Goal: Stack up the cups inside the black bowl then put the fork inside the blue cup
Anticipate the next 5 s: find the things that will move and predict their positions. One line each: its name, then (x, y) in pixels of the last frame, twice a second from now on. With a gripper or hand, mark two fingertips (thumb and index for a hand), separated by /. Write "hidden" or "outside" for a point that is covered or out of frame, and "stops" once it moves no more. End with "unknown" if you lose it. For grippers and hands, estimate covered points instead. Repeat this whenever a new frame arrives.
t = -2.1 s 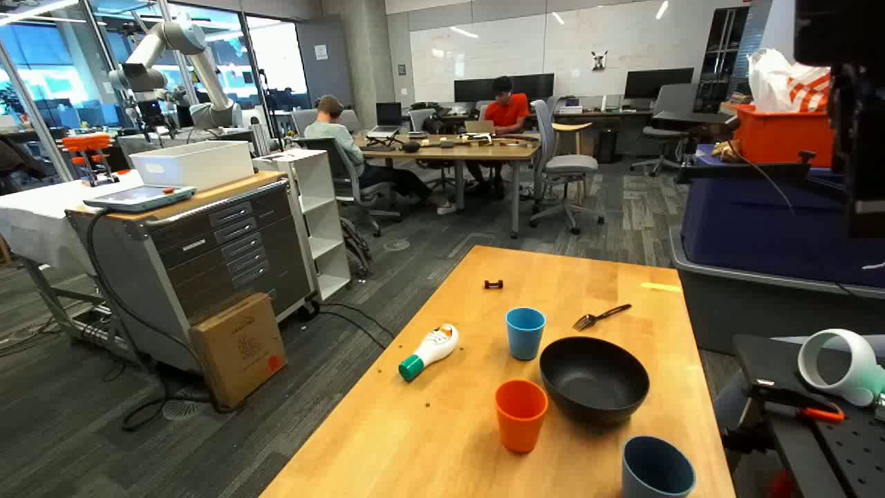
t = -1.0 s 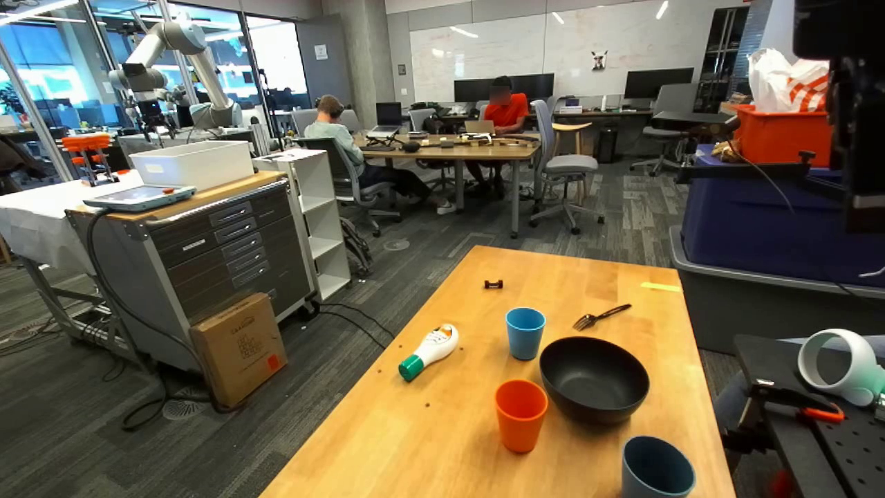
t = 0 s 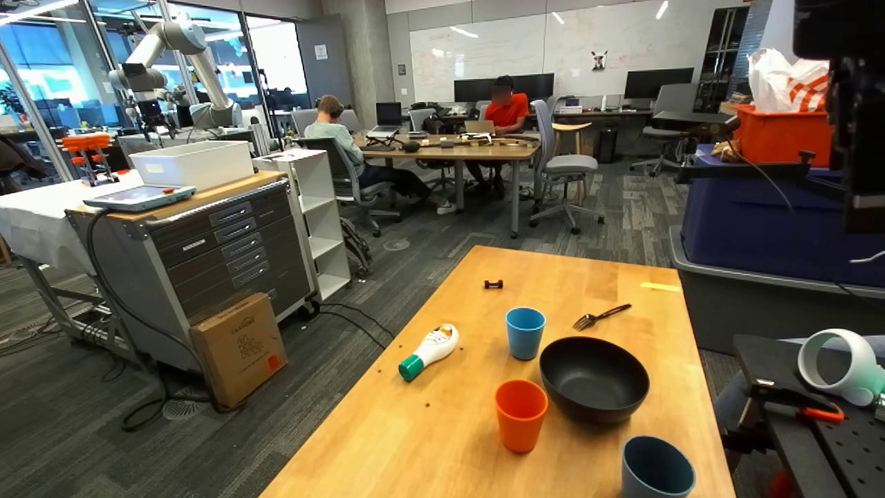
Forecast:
white VR controller: hidden hidden (884, 225) (878, 240) (869, 256) hidden hidden hidden hidden hidden hidden
human hand: outside outside (882, 209)/(870, 217) (880, 219)/(866, 224) (870, 234)/(853, 238) outside outside outside outside outside outside
gripper: (843, 164)/(858, 223) (843, 164)/(858, 223) (815, 179)/(821, 238) (761, 220)/(737, 272) (725, 278)/(680, 319) (706, 326)/(655, 364) (706, 369)/(656, 413) (709, 396)/(661, 443) (696, 418)/(648, 467) (670, 432)/(621, 480) (663, 448)/(615, 496)

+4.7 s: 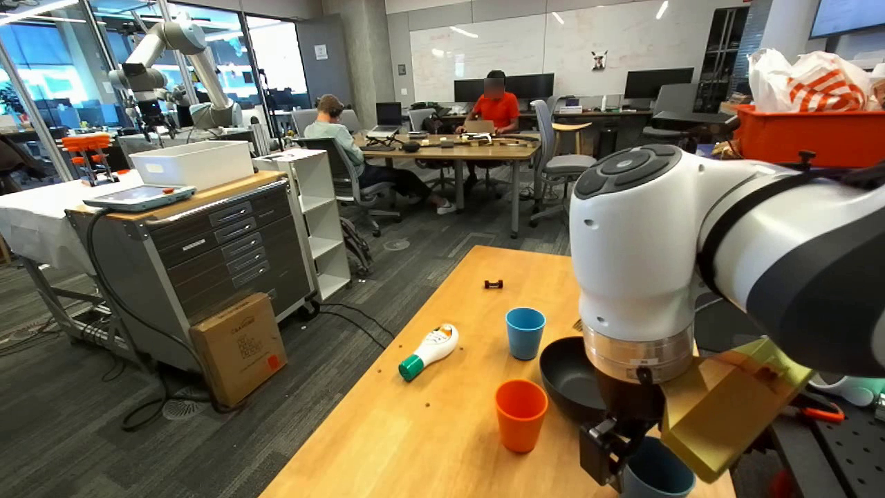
dark blue cup: (655, 474) (655, 474) (655, 474) (658, 478) (656, 479) (645, 461) (636, 384) (631, 325) (635, 315) (628, 323) (605, 331)
white VR controller: hidden hidden hidden hidden hidden hidden hidden (808, 247) (798, 261) (775, 272) (753, 281)
human hand: outside outside outside outside outside outside outside (810, 246)/(788, 240) (800, 261)/(779, 256) (777, 274)/(759, 272) (754, 283)/(737, 282)
gripper: (664, 437)/(615, 484) (664, 452)/outside (663, 458)/outside (652, 476)/(634, 496) (643, 485)/(641, 488) (625, 468)/(622, 471) (604, 380)/(601, 382) (608, 314)/(605, 315) (612, 307)/(610, 308) (613, 316)/(611, 317) (587, 320)/(584, 320)

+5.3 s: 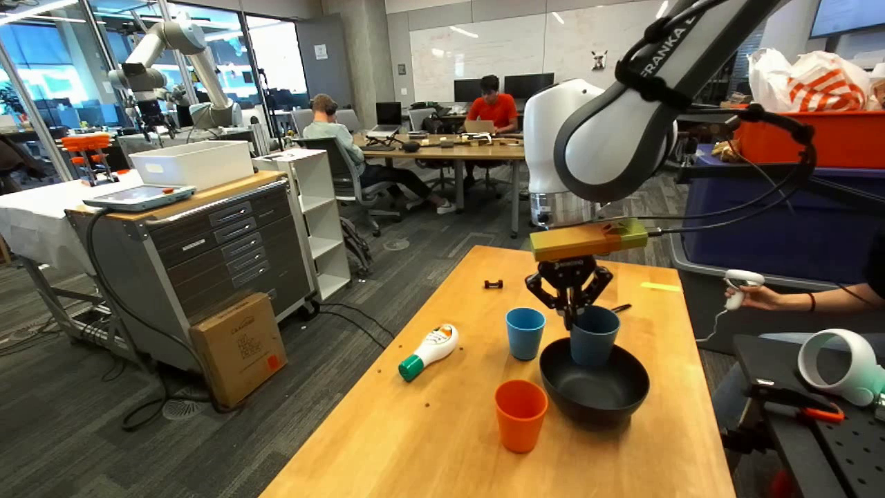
dark blue cup: (593, 336) (584, 355) (586, 372) stops
white VR controller: (741, 286) (745, 292) (752, 288) (778, 268) (799, 253) (789, 265) (761, 279) (749, 286) (737, 292) (740, 299) (741, 300)
human hand: (743, 288)/(726, 288) (749, 294)/(732, 294) (754, 290)/(738, 289) (780, 269)/(761, 265) (802, 252)/(779, 245) (792, 268)/(771, 259) (763, 282)/(744, 281) (752, 288)/(733, 287) (741, 295)/(722, 293) (744, 302)/(725, 300) (745, 302)/(726, 300)
gripper: (573, 327)/(570, 327) (564, 347)/(561, 347) (573, 356)/(563, 358) (578, 344)/(536, 350) (585, 313)/(528, 327) (580, 312)/(522, 326) (566, 331)/(507, 343) (551, 351)/(493, 364) (531, 364)/(475, 376) (536, 376)/(481, 389) (531, 389)/(495, 398)

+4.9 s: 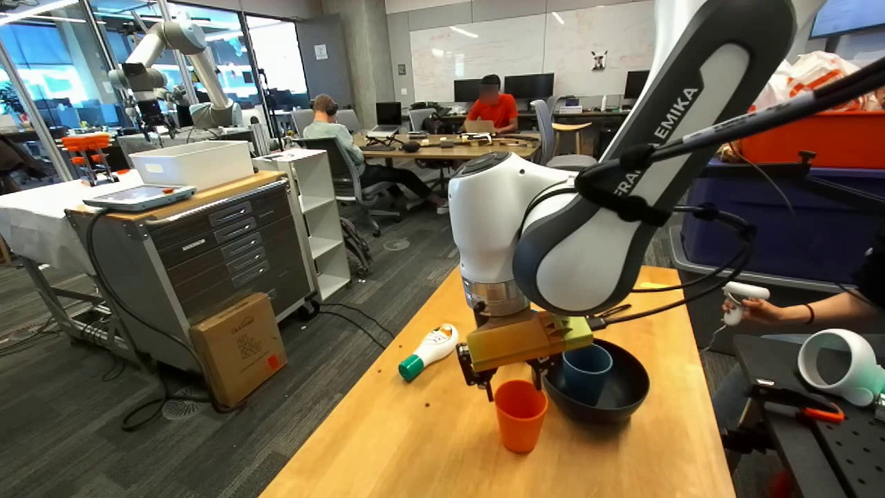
orange cup: (521, 415) (534, 414) (535, 406) (534, 399) (537, 351) (572, 306) (588, 306) (598, 317) (597, 333) (591, 351) (586, 364)
white VR controller: (741, 300) (741, 300) (754, 279) (767, 256) (790, 234) (792, 249) (784, 259) (776, 267) stops
human hand: (745, 302)/(726, 300) (745, 303)/(726, 300) (758, 282)/(738, 279) (772, 259)/(751, 256) (797, 238)/(774, 233) (795, 253)/(775, 249) (788, 264)/(768, 260) (780, 271)/(760, 268) stops
gripper: (535, 385)/(490, 396) (518, 396)/(505, 399) (513, 398)/(510, 399) (510, 392)/(507, 393) (511, 341)/(508, 342) (544, 287)/(541, 288) (584, 292)/(581, 293) (582, 302)/(579, 303) (575, 316)/(572, 317) (572, 317)/(569, 317) (583, 314)/(554, 317)

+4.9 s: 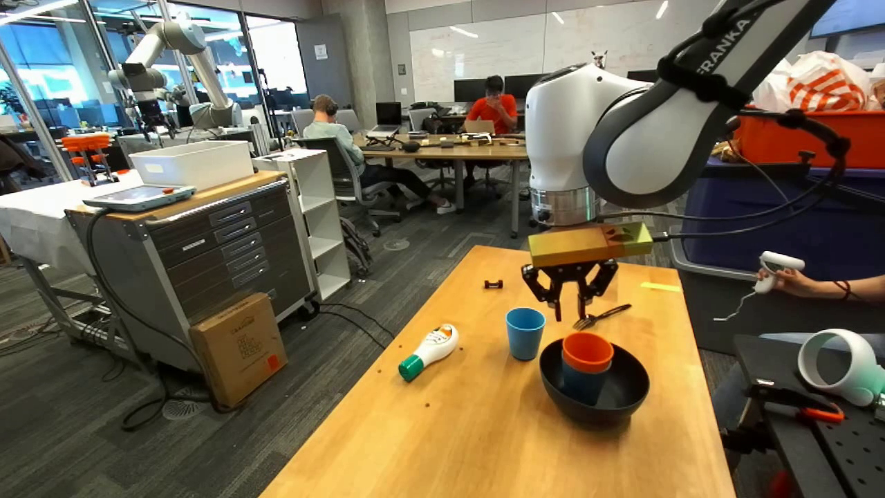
white VR controller: (776, 268) (774, 255) (769, 251) (758, 258) (799, 241) (843, 227) (831, 233) (829, 239) stops
human hand: (779, 273)/(759, 270) (778, 259)/(758, 257) (774, 254)/(755, 253) (761, 261)/(744, 259) (804, 241)/(785, 237) (846, 229)/(825, 216) (834, 237)/(812, 223) (832, 243)/(809, 229) stops
gripper: (579, 316)/(559, 318) (590, 304)/(540, 309) (600, 276)/(546, 284) (609, 261)/(559, 270) (608, 260)/(561, 269) (604, 266)/(556, 274) (601, 294)/(556, 305) (582, 299)/(537, 306) (583, 308)/(539, 315) (578, 319)/(540, 324) (560, 324)/(548, 326)

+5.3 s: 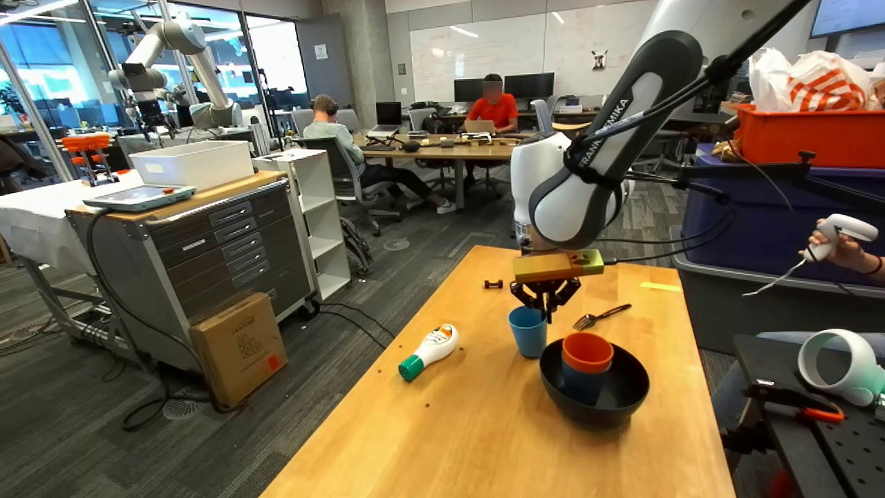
light blue cup: (528, 331) (527, 327) (531, 313) (551, 301) (568, 310) (584, 326) (589, 347) (589, 354) stops
white VR controller: (838, 232) (864, 209) hidden hidden hidden hidden (882, 227) (870, 218) (855, 213) (843, 225) (828, 238)
human hand: (841, 237)/(819, 223) (870, 214)/(846, 209) outside outside outside outside (884, 219)/(870, 227) (875, 217)/(856, 218) (860, 219)/(838, 214) (846, 230)/(825, 227) (830, 242)/(812, 242)
gripper: (549, 321)/(546, 322) (546, 317)/(543, 317) (552, 303)/(549, 304) (571, 289)/(568, 289) (594, 292)/(591, 292) (607, 314)/(604, 315) (617, 325)/(607, 327) (628, 308)/(587, 313) (627, 275)/(577, 272) (627, 267)/(581, 260) (632, 282)/(590, 276)

